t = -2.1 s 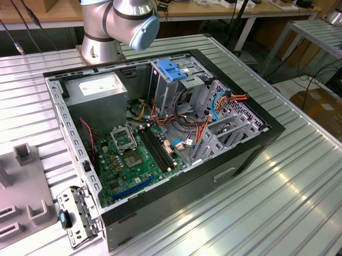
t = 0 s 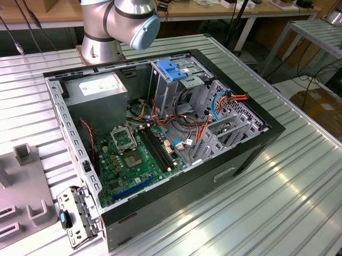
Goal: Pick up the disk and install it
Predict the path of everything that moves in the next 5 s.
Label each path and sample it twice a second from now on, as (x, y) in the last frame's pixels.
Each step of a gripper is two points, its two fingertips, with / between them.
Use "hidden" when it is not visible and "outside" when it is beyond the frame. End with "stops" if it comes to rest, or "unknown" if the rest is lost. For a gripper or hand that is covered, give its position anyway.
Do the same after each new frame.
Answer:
hard disk in blue caddy: hidden hidden hidden hidden hidden hidden (1, 79) (3, 74) (5, 55) (8, 46) (10, 45)

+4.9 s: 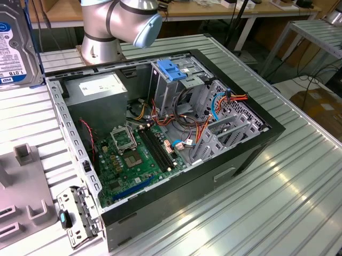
hard disk in blue caddy: (10, 45) (12, 44) (15, 43) (19, 43) (23, 44) (26, 44) (30, 44) (35, 43) (39, 43) (43, 42) (47, 42)
gripper: outside outside outside outside outside outside outside outside/(3, 30) (6, 20)/(10, 30) (13, 19)/(17, 29) (18, 19)/(22, 29)

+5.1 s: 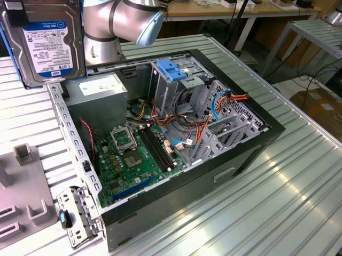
hard disk in blue caddy: (48, 42) (51, 46) (53, 49) (57, 51) (63, 51) (70, 51) (77, 51) (83, 52) (90, 52) (95, 52) (100, 52)
gripper: (19, 19)/(23, 29) (23, 23)/(27, 34) (25, 26)/(29, 37) (30, 28)/(35, 39) (40, 29)/(45, 40) (48, 29)/(53, 40) (56, 30)/(61, 40) (63, 30)/(68, 40) (70, 30)/(76, 40) (78, 30)/(84, 40) (82, 31)/(88, 41)

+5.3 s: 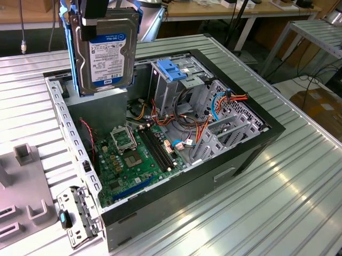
hard disk in blue caddy: (103, 52) (108, 54) (116, 54) (129, 53) (131, 53) (131, 53) (132, 53) (132, 54) (134, 57) (135, 59) (136, 60)
gripper: (84, 32)/(91, 41) (88, 33)/(94, 43) (102, 33)/(109, 43) (114, 33)/(121, 42) (115, 33)/(122, 42) (115, 33)/(122, 42) (115, 33)/(122, 42) (116, 34)/(123, 43) (117, 36)/(124, 45) (119, 38)/(126, 47) (120, 39)/(127, 49)

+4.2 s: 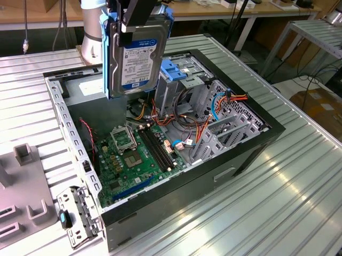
hard disk in blue caddy: (134, 58) (135, 59) (137, 61) (138, 63) (139, 64) (141, 66) (142, 68) (145, 71) (148, 75) (151, 76) (155, 77)
gripper: (118, 37)/(125, 46) (119, 38)/(127, 48) (121, 40)/(128, 50) (122, 42)/(130, 52) (123, 43)/(131, 53) (125, 45)/(133, 56) (127, 47)/(135, 58) (131, 53)/(139, 64) (133, 55)/(141, 67) (136, 56)/(145, 68) (141, 56)/(150, 67)

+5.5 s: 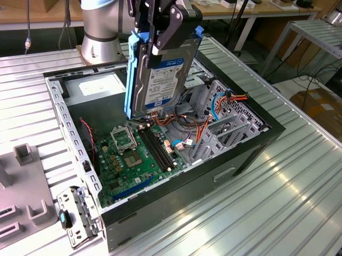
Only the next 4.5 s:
hard disk in blue caddy: (160, 76) (161, 76) (163, 78) (165, 81) (172, 83) (180, 84) (189, 84) (194, 86) (198, 89) (205, 91)
gripper: (146, 56)/(155, 67) (146, 56)/(155, 67) (148, 58)/(157, 69) (151, 61)/(160, 72) (159, 63)/(169, 74) (168, 63)/(178, 74) (177, 64)/(187, 75) (183, 66)/(193, 77) (188, 70)/(198, 81) (195, 72)/(206, 83)

